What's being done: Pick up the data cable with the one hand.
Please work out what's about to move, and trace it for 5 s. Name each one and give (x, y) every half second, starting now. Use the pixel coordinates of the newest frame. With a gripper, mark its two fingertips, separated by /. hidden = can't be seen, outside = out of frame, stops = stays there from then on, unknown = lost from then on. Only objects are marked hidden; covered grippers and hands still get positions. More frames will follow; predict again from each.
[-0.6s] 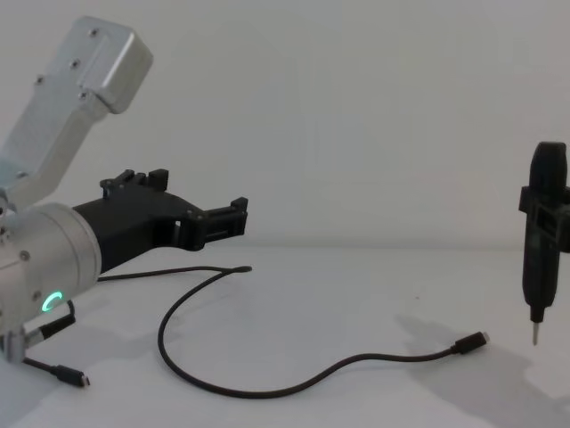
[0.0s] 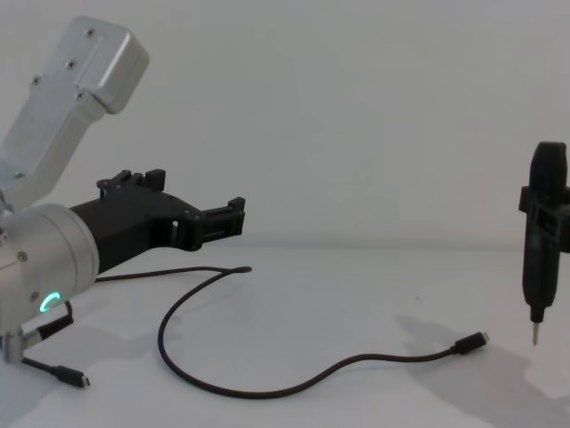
left gripper: (240, 216)/(159, 182) (270, 215)/(192, 180) (300, 214)/(226, 179) (335, 236)/(267, 200) (358, 270)/(299, 232) (362, 300)/(307, 258) (365, 330)/(314, 284) (372, 351)/(321, 303) (376, 368)/(324, 319) (375, 374)/(329, 330) (371, 372)/(334, 337)

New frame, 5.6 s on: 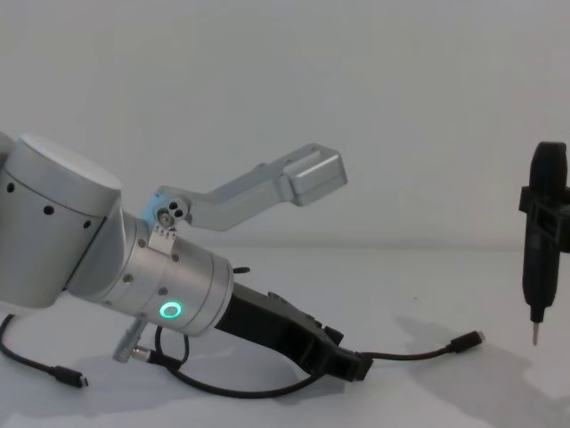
black data cable: (224, 335) (221, 334) (218, 333) (211, 330) (211, 330) (218, 319) (232, 302) (242, 290) (245, 287) stops
black electric screwdriver: (543, 233) (543, 233) (543, 233) (543, 233) (543, 233) (544, 195) (548, 147) (550, 114) (553, 108) (554, 109) (552, 115)
left gripper: (366, 367)/(337, 342) (362, 366)/(339, 344) (359, 363)/(341, 346) (349, 358)/(344, 352) (349, 358)/(344, 352) (364, 335)/(359, 330) (386, 297)/(381, 291) (401, 270)/(395, 264) (405, 262)/(399, 256) stops
right gripper: (525, 201)/(545, 197) (525, 201)/(545, 197) (525, 201)/(545, 197) (525, 201)/(545, 197) (525, 201)/(545, 197) (528, 162)/(547, 161) (534, 110)/(554, 112) (539, 76)/(558, 78) (541, 71)/(560, 73) (544, 73)/(562, 75) (541, 79)/(559, 82)

